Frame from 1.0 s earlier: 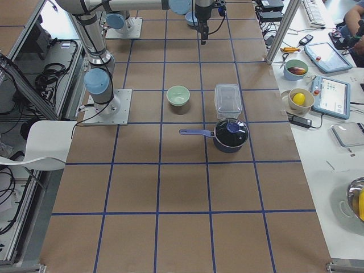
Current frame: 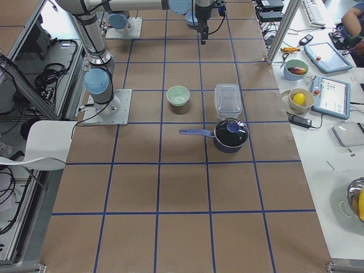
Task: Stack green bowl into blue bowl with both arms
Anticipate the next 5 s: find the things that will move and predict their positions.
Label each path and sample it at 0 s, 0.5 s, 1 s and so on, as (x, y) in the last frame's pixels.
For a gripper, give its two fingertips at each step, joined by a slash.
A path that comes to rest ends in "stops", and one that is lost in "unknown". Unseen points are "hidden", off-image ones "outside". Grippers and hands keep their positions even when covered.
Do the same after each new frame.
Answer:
green bowl: (178, 96) (178, 96) (178, 96) (178, 96) (178, 96) (178, 96) (183, 91) (189, 87) (194, 81) (197, 67) (201, 52)
blue bowl: (195, 19) (195, 19) (195, 19) hidden hidden (196, 35) (197, 42) (198, 50) (198, 56) stops
left gripper: (203, 45)/(203, 42) (203, 46)/(203, 43) (203, 47)/(203, 44) (200, 68)/(201, 65) (193, 88)/(195, 85) (181, 106)/(183, 102) (185, 102)/(187, 98) (190, 97)/(191, 94) (195, 90)/(195, 88) (198, 74)/(199, 72) (202, 58)/(203, 56)
right gripper: outside outside (196, 23)/(196, 20) (196, 23)/(196, 21) (197, 28)/(197, 26) (199, 40)/(199, 38) (202, 44)/(202, 42) (205, 48)/(205, 46) (208, 51)/(207, 49) outside outside

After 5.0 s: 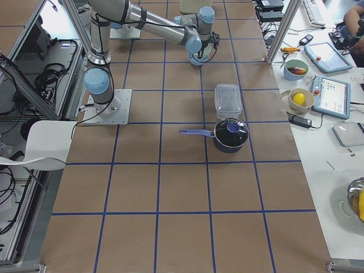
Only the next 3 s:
left gripper: (202, 57)/(203, 55) (203, 56)/(204, 54) (204, 56)/(205, 52) (205, 54)/(206, 50) (204, 51)/(205, 47) (204, 47)/(204, 44) (204, 46)/(204, 43)

